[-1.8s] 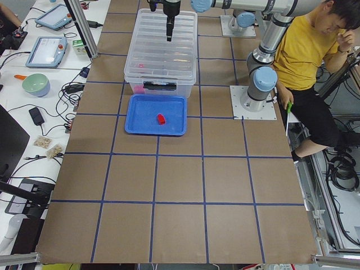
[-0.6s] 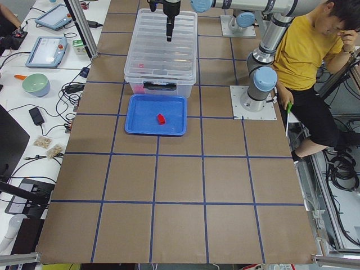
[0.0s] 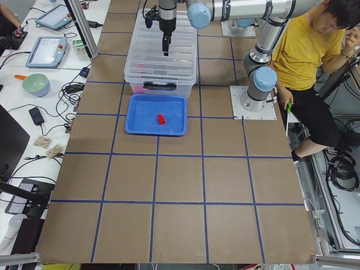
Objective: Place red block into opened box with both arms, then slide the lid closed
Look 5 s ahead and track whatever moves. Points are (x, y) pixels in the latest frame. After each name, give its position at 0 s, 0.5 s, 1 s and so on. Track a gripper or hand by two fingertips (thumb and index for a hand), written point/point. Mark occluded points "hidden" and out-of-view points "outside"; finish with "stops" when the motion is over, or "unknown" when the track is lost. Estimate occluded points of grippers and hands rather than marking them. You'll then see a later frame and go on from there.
clear ribbed plastic lid: (164, 43) (164, 43) (164, 43) (164, 43) (164, 41) (164, 37) (164, 34) (165, 30) (165, 26) stops
hand on the right: (348, 35)/(353, 29) (347, 36)/(350, 30) (346, 36)/(347, 31) (345, 37)/(346, 33) (345, 37)/(346, 33) (345, 37)/(346, 33) (344, 38)/(345, 34) (348, 36)/(351, 32) (353, 33)/(357, 29) (343, 48)/(341, 49) (326, 73)/(321, 79)
robot's left gripper: (166, 55)/(169, 44) (160, 83)/(166, 71) (154, 100)/(164, 88) (153, 111)/(164, 100) (152, 116)/(164, 106) (155, 118)/(167, 109) (154, 121)/(166, 112) (155, 121)/(165, 114) (158, 121)/(163, 117) (158, 121)/(163, 118) (156, 122)/(165, 115)
robot's right gripper: (167, 7)/(169, 1) (169, 11)/(170, 4) (169, 13)/(170, 7) (169, 14)/(170, 9) (169, 13)/(170, 7) (169, 11)/(169, 5) (169, 8)/(169, 1) (168, 4)/outside (169, 1)/outside stops

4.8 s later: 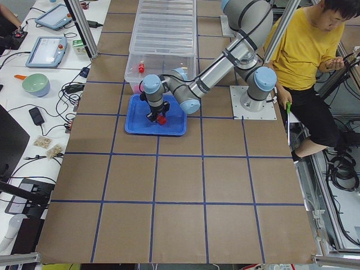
red block: (161, 119) (161, 119) (161, 119) (159, 109) (155, 87) (154, 67) (157, 67) (161, 70) (163, 73) hidden hidden
hand on the left: (291, 103)/(286, 109) (294, 112)/(288, 118) (297, 120)/(291, 127) (299, 128)/(293, 135) (300, 134)/(295, 141) (297, 138)/(291, 145) (296, 137)/(290, 144) (296, 135)/(289, 141) stops
hand on the right: (333, 61)/(327, 66) (319, 85)/(315, 92) (306, 109)/(304, 118) (299, 122)/(299, 131) (299, 123)/(301, 132) (297, 122)/(300, 132) (296, 121)/(297, 132) stops
robot's left gripper: (157, 122)/(164, 117) (156, 123)/(166, 115) (159, 125)/(166, 119) (157, 122)/(162, 118) (151, 100)/(155, 96) (154, 68)/(157, 64) (161, 69)/(162, 65) (162, 75)/(163, 71) (166, 78)/(166, 73) (164, 79)/(166, 70) (159, 69)/(161, 58)

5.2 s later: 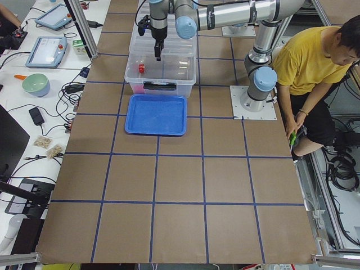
clear ribbed plastic lid: (165, 23) (165, 23) (165, 23) (165, 24) (165, 26) (165, 27) (165, 31) (164, 36) (164, 40) stops
hand on the left: (296, 133)/(289, 139) (296, 134)/(290, 140) (295, 133)/(289, 139) (294, 133)/(288, 138) (294, 135)/(288, 139) (293, 137)/(288, 141) (293, 138)/(288, 141) (297, 132)/(290, 136) (307, 113)/(298, 120) stops
robot's left gripper: (159, 62)/(161, 50) (166, 42)/(169, 31) (167, 41)/(170, 30) (168, 44)/(170, 32) stops
robot's right gripper: outside outside outside outside outside outside (177, 4)/outside (176, 7)/(178, 1) (176, 10)/(177, 3) (177, 11)/(177, 5) (174, 7)/(175, 1)

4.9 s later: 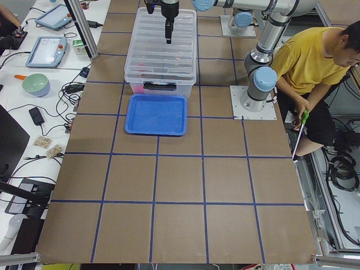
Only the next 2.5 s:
hand on the left: (308, 112)/(300, 119) (308, 111)/(299, 119) (308, 110)/(300, 118) (311, 106)/(302, 114) (314, 103)/(305, 111) (315, 102)/(305, 109)
robot's right gripper: (175, 9)/(176, 3) outside outside stops

